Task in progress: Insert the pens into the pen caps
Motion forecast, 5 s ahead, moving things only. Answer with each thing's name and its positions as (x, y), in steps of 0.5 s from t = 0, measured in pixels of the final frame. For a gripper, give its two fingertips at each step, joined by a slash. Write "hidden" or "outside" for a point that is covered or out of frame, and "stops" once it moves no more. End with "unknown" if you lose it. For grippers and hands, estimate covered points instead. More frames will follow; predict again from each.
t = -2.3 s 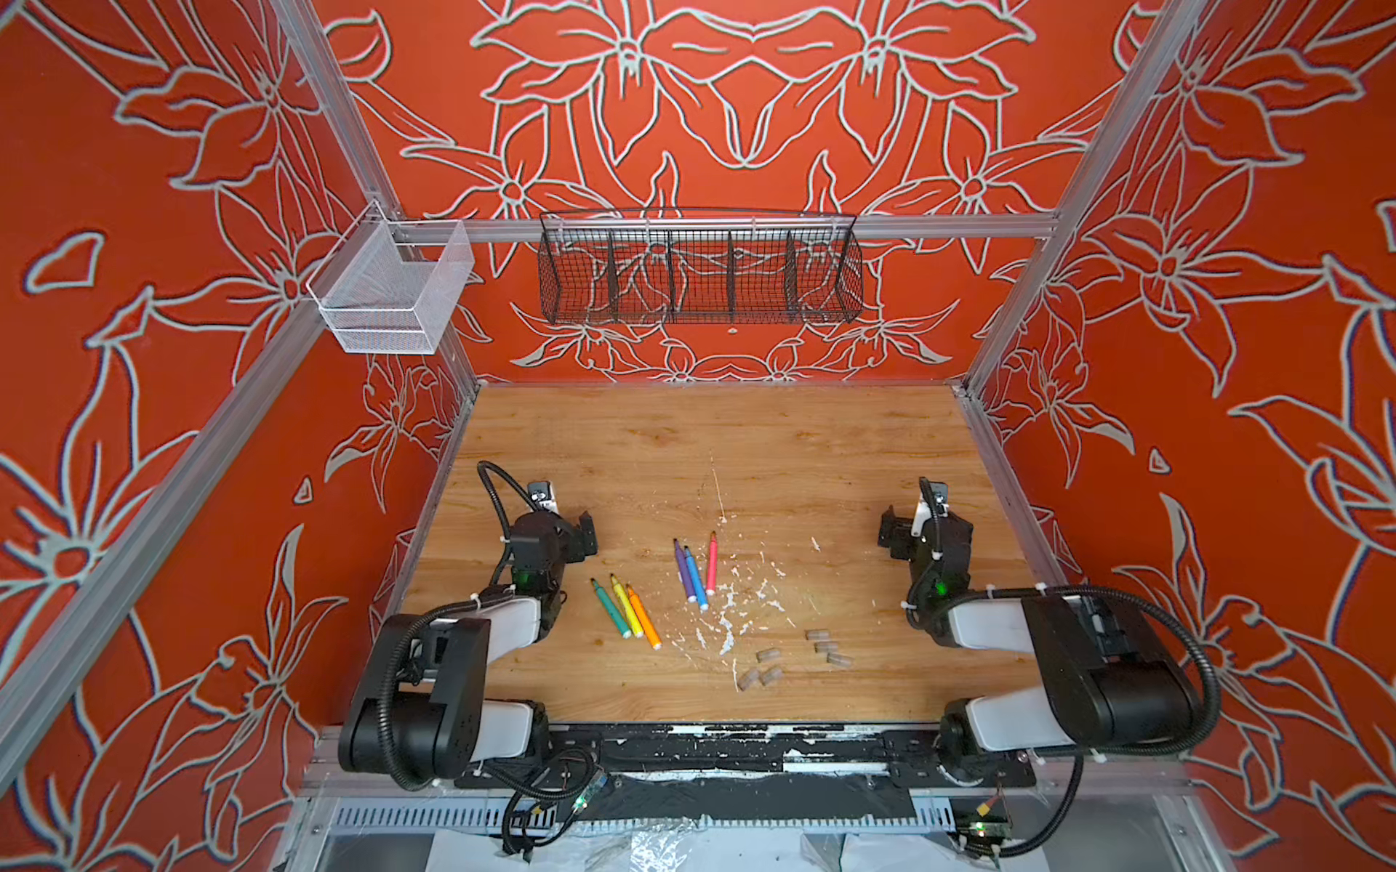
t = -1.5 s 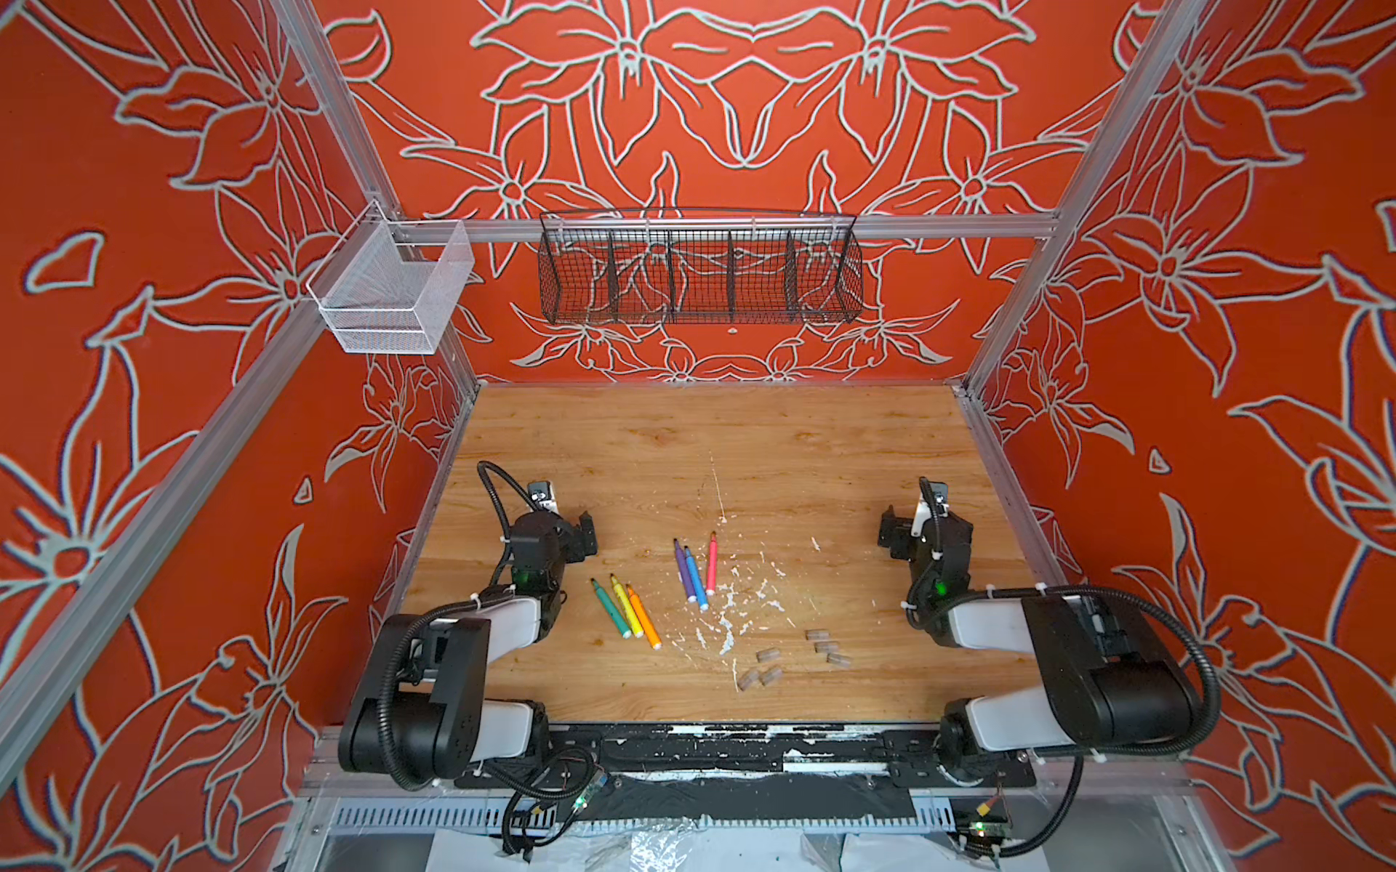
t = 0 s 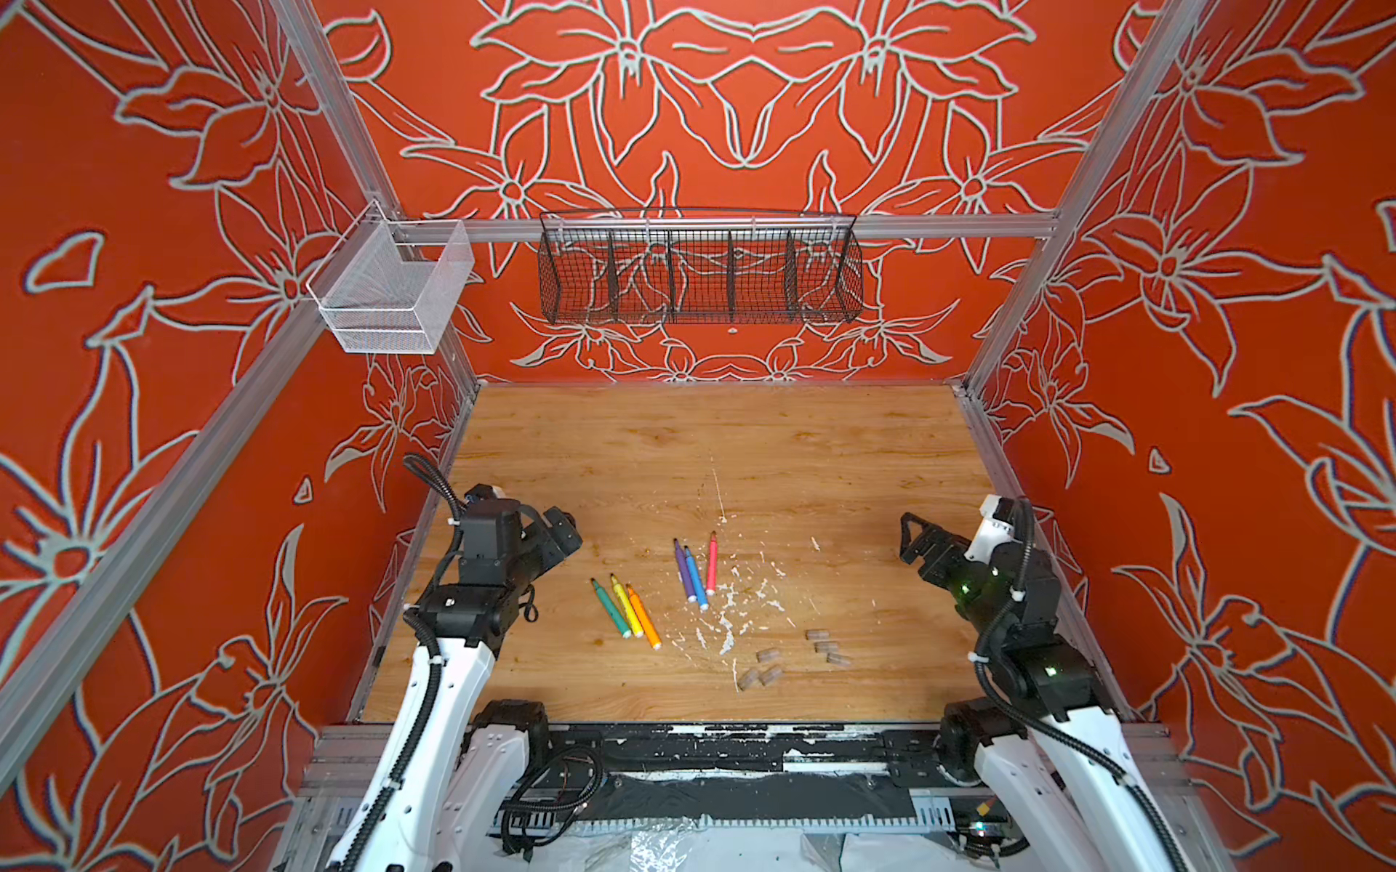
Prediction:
pink pen: (711, 562) (711, 562) (711, 562) hidden hidden hidden hidden (743, 515) (758, 524) (762, 536) (753, 543)
left gripper: (554, 510)/(574, 521) (647, 536)/(670, 542) (700, 568)/(728, 570) (704, 573)/(729, 576) (707, 573)/(725, 576) (710, 569)/(723, 571) (716, 547)/(729, 550) (730, 534)/(743, 539) (746, 540)/(759, 547) (751, 546)/(765, 553) (745, 552)/(763, 561)
right gripper: (901, 547)/(907, 514) (896, 555)/(907, 528) (899, 558)/(910, 530) (898, 558)/(909, 530) (897, 558)/(907, 530) (893, 557)/(902, 528) (878, 551)/(877, 521) (836, 545)/(826, 518) (786, 533)/(775, 510) (766, 525)/(758, 500) (748, 542)/(745, 514)

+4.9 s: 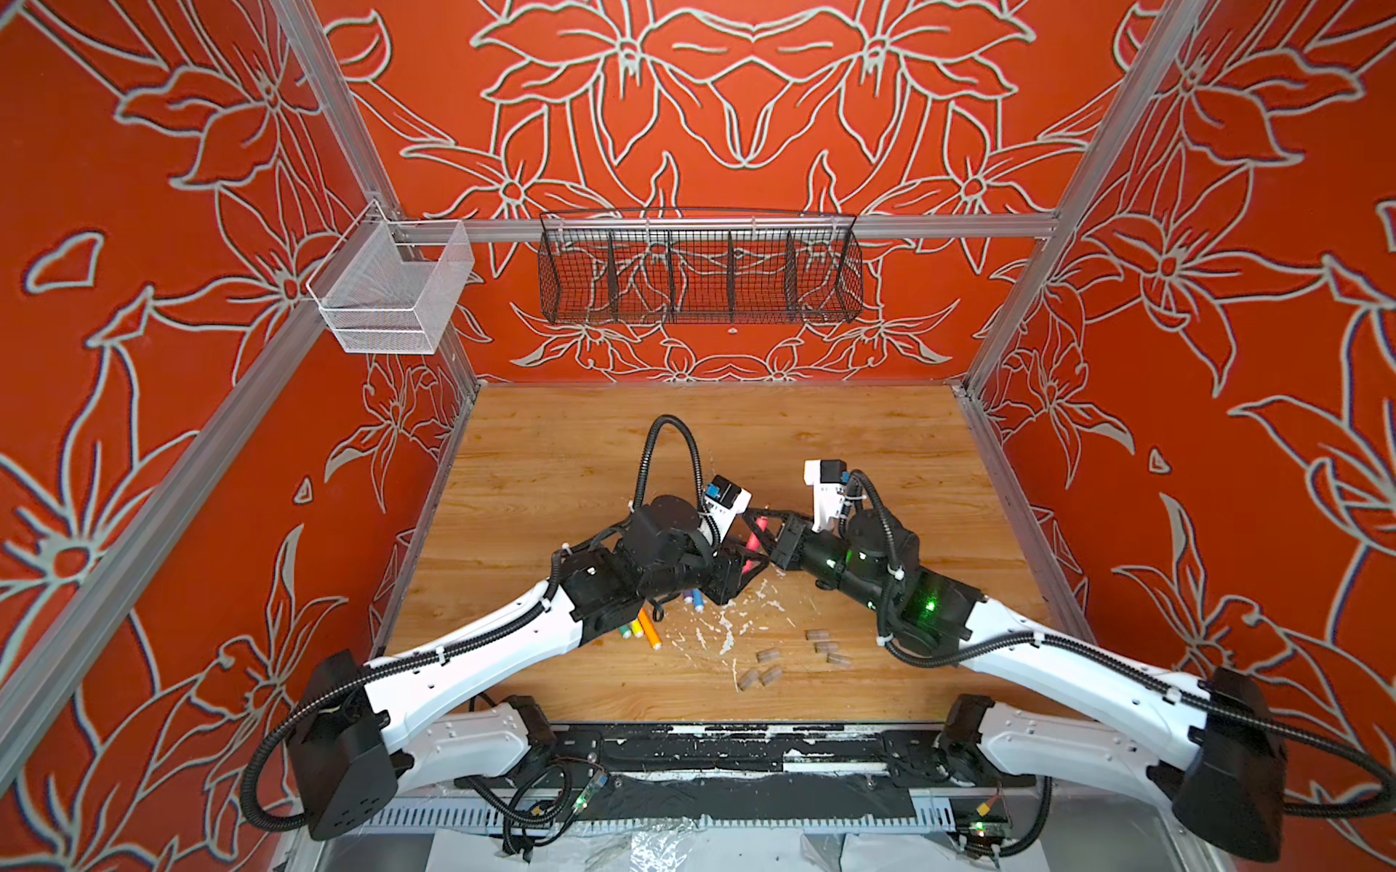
pink pen: (755, 543) (748, 545) (717, 535) (699, 530) (693, 531) stops
left gripper: (746, 552)/(763, 560) (742, 554)/(759, 562) (711, 538)/(732, 542) (691, 535)/(711, 537) (685, 536)/(705, 538) stops
right gripper: (748, 541)/(746, 512) (748, 545)/(742, 519) (807, 578)/(795, 547) (814, 639)/(805, 612) (790, 679)/(782, 656) (782, 694)/(773, 670) (772, 694)/(765, 670) (753, 691)/(753, 667) stops

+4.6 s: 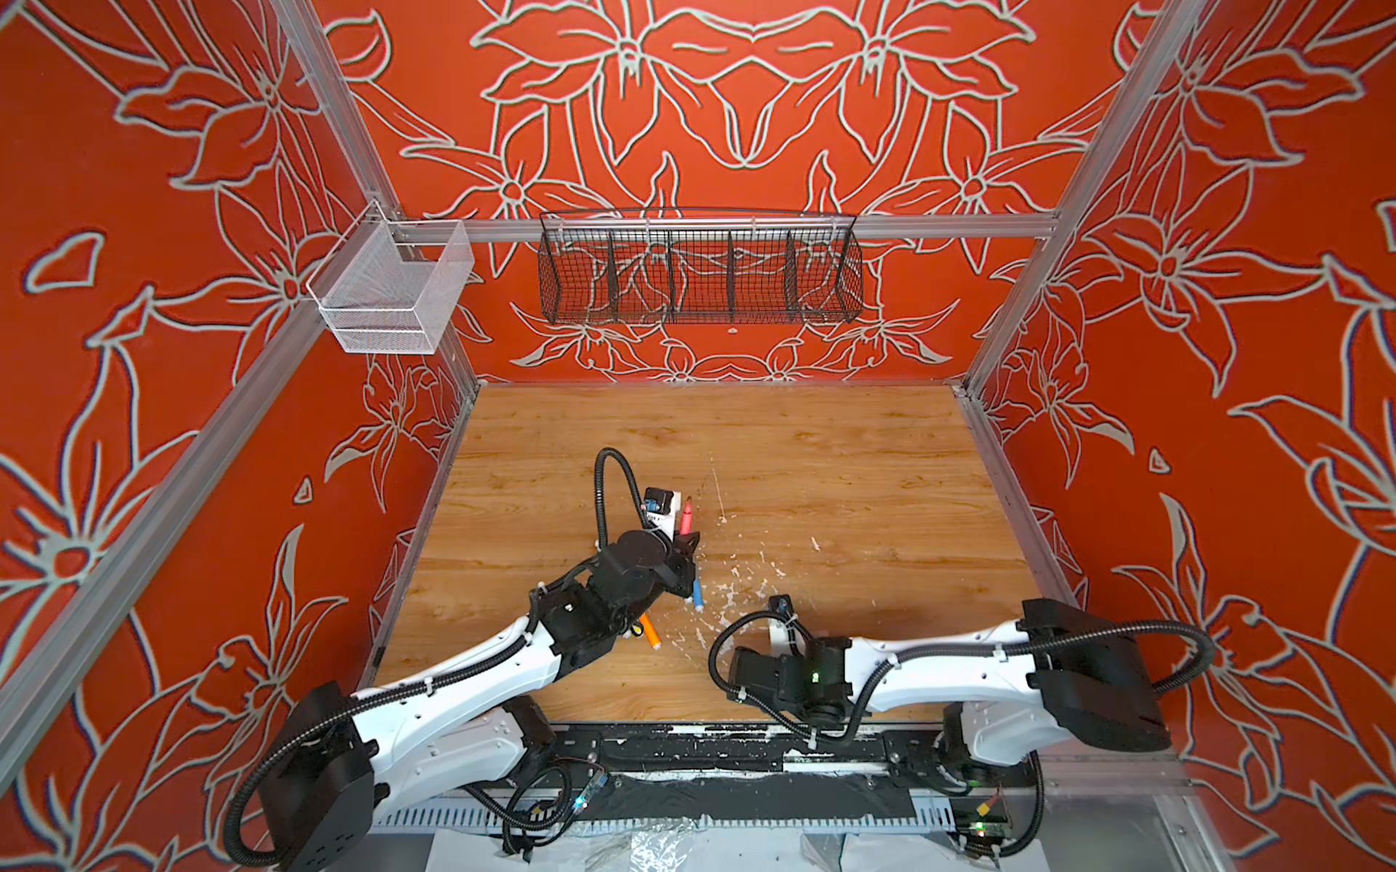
pink pen: (683, 532) (683, 532) (680, 530) (677, 528) (687, 535) (704, 548) (719, 559) stops
clear pen cap: hidden hidden hidden hidden hidden hidden (806, 500) (777, 493) (747, 500) stops
left gripper: (678, 536)/(698, 538) (678, 536)/(698, 538) (676, 535)/(696, 537) (673, 534)/(694, 535) (682, 541)/(705, 542) (699, 552)/(723, 556) (715, 561)/(739, 568) stops
right gripper: (746, 689)/(750, 669) (750, 683)/(752, 673) (758, 679)/(759, 670) (766, 675)/(767, 665) (778, 634)/(779, 623) (790, 568)/(795, 558) (799, 509)/(806, 500) (770, 500)/(777, 492) (740, 506)/(747, 497) stops

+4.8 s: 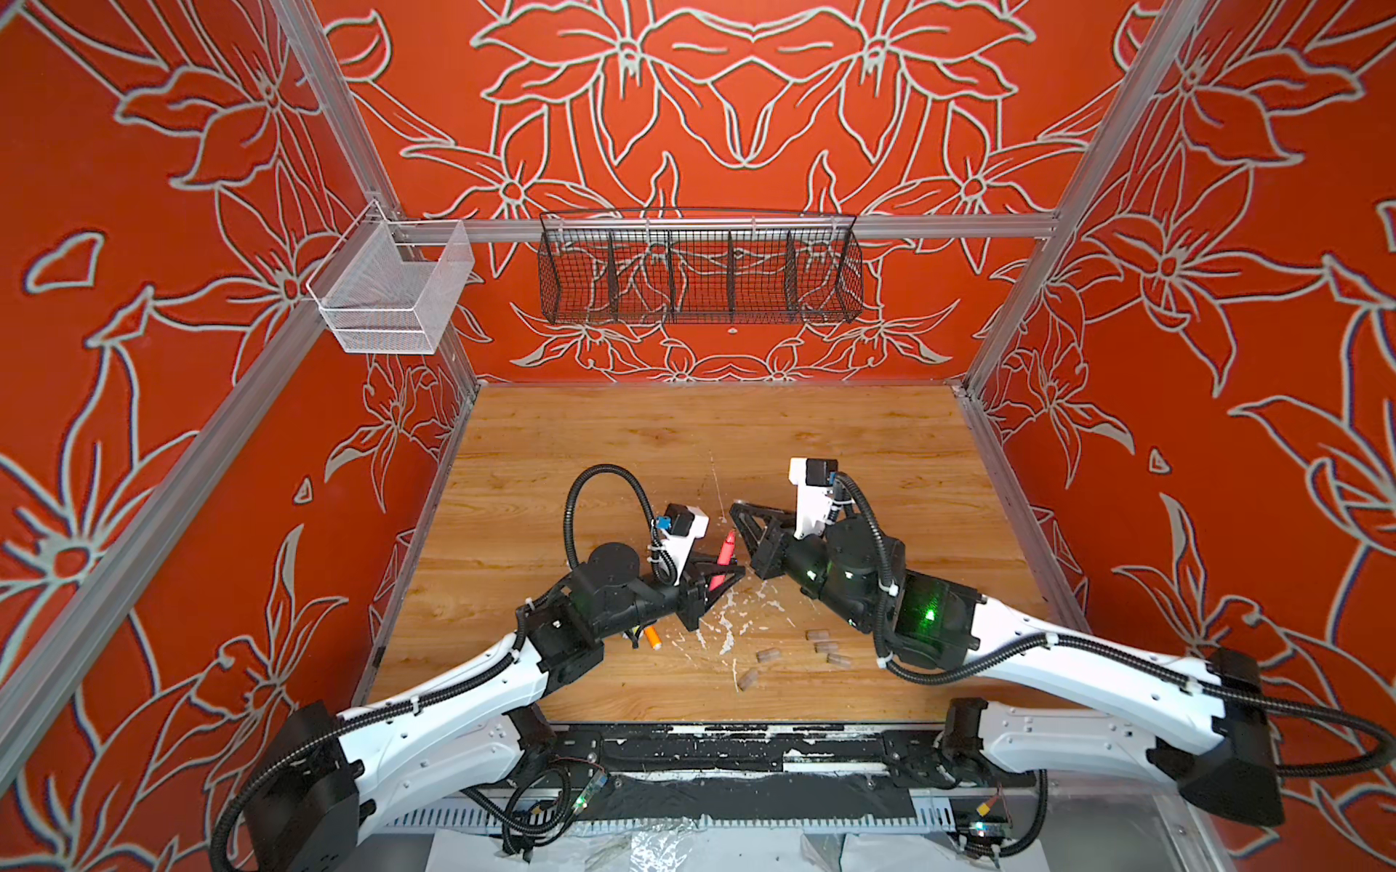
pink pen: (724, 560) (723, 559) (722, 558) (722, 558) (722, 558) (716, 548) (707, 535) (707, 541) (709, 536) (713, 525) (718, 540)
left gripper: (722, 565)/(744, 571) (721, 564)/(744, 570) (720, 563)/(744, 569) (721, 561)/(744, 568) (721, 559)/(744, 567) (718, 549)/(739, 557) (712, 539)/(731, 545) stops
right gripper: (731, 512)/(737, 504) (732, 510)/(738, 502) (733, 508)/(739, 500) (731, 512)/(739, 504) (730, 518)/(738, 509) (728, 517)/(744, 507) (714, 503)/(738, 492) (696, 496)/(714, 487) (701, 489)/(723, 486) (709, 473)/(735, 480) (709, 496)/(732, 492)

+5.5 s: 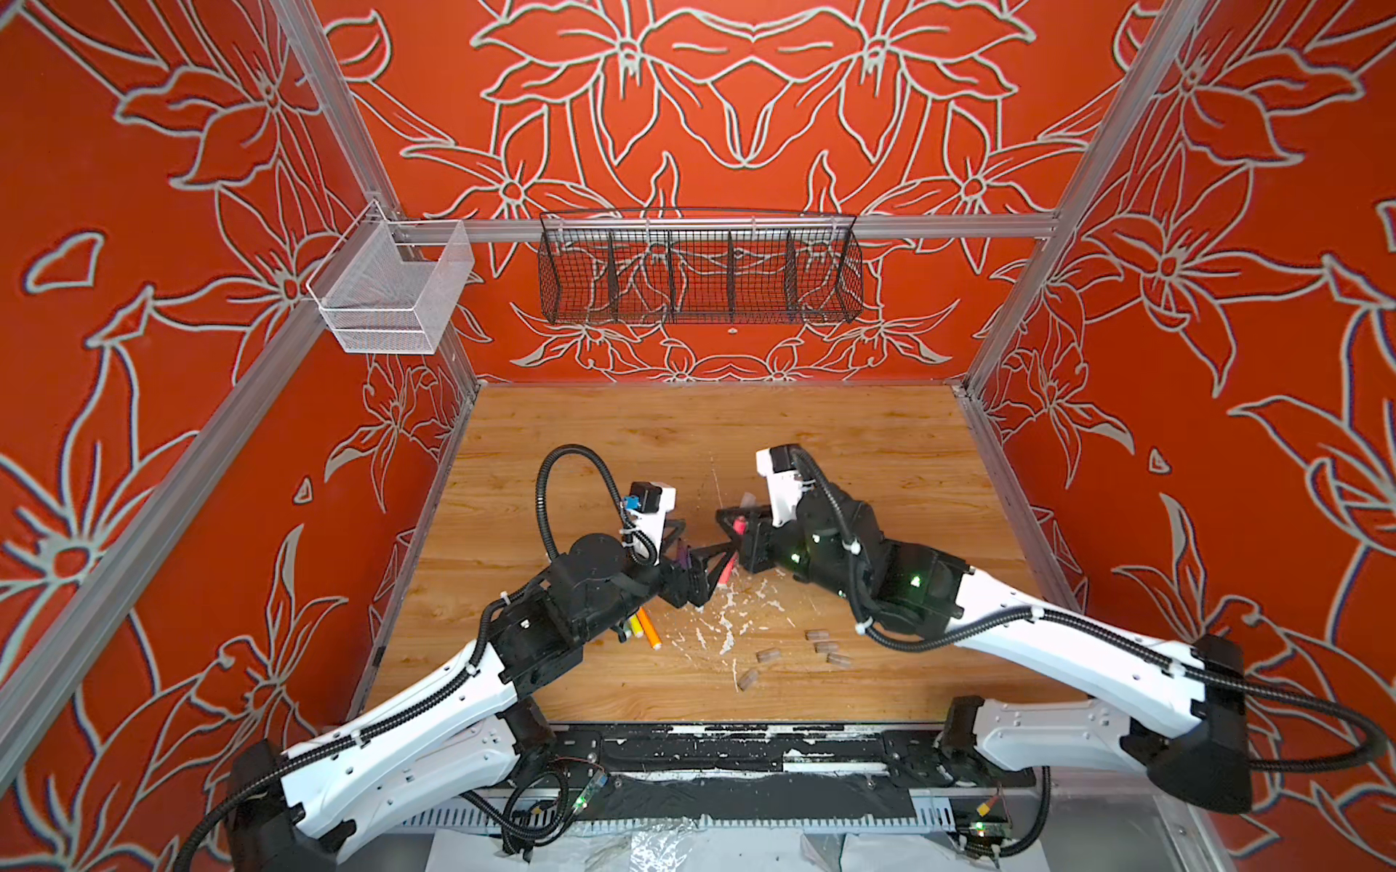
pink pen: (731, 554) (779, 562) (790, 576) (789, 579) (787, 578) (787, 578) (787, 578) hidden hidden hidden (787, 578)
purple pen: (683, 569) hidden hidden hidden hidden hidden hidden (717, 568) (729, 574) (729, 576) (705, 569)
clear pen cap: (748, 504) hidden hidden hidden hidden (787, 552) (787, 552) hidden hidden hidden (787, 552)
left gripper: (705, 545)/(733, 549) (672, 571)/(696, 576) (677, 582)/(703, 583) (680, 580)/(704, 580) (678, 579)/(695, 579) (678, 574)/(692, 574) (689, 571)/(703, 574) (705, 582)/(720, 588) (716, 586)/(731, 593) (718, 586)/(733, 593) (697, 579)/(715, 584)
right gripper: (720, 517)/(744, 510) (772, 536)/(787, 536) (780, 551)/(799, 551) (779, 557)/(800, 557) (780, 558)/(798, 555) (775, 591)/(787, 572) (749, 591)/(762, 576) (727, 568)/(742, 555) (718, 569)/(735, 555) (720, 573)/(735, 558) (752, 607)/(766, 592)

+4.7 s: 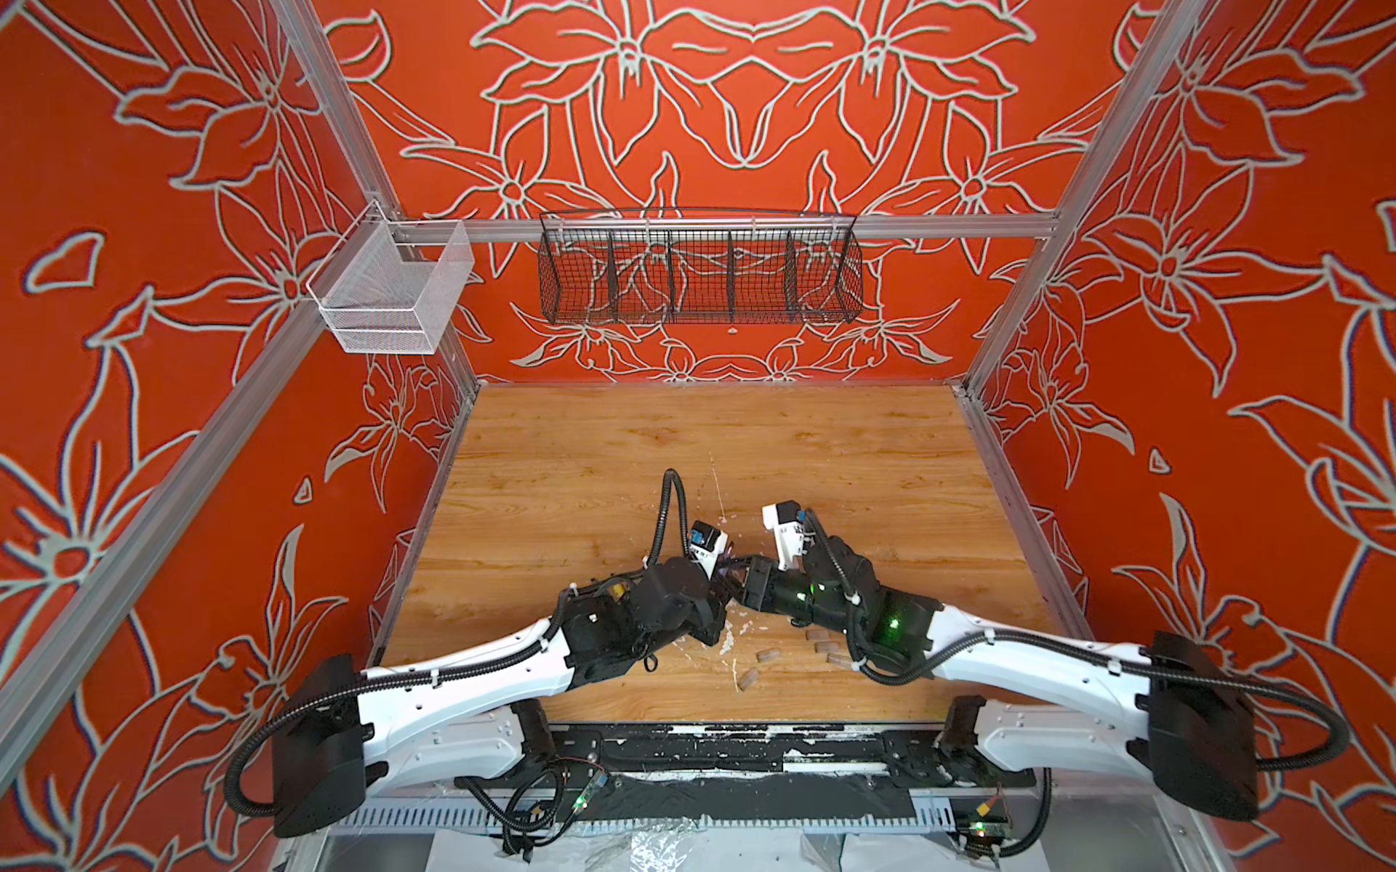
purple pen: (729, 576) (689, 565) (687, 565) (684, 565) (683, 565) (683, 565) (683, 565) (683, 565) (691, 572) (708, 579) (722, 584)
clear pen cap: (768, 654) (768, 654) (768, 654) hidden hidden hidden hidden hidden hidden hidden (740, 528)
left gripper: (718, 586)/(733, 593) (683, 573)/(702, 578) (681, 573)/(700, 578) (677, 573)/(697, 578) (676, 573)/(696, 578) (676, 573)/(696, 578) (676, 573)/(696, 578) (676, 573)/(696, 578) (687, 580)/(708, 586) (705, 588)/(726, 594) (720, 593)/(742, 599)
right gripper: (724, 576)/(735, 560) (770, 628)/(787, 613) (774, 678)/(777, 656) (759, 668)/(766, 649) (751, 658)/(765, 646) (754, 661)/(767, 648) (755, 661)/(763, 651) (755, 662)/(761, 654) (763, 591)/(768, 582) (751, 549)/(757, 541) (736, 525)/(742, 517)

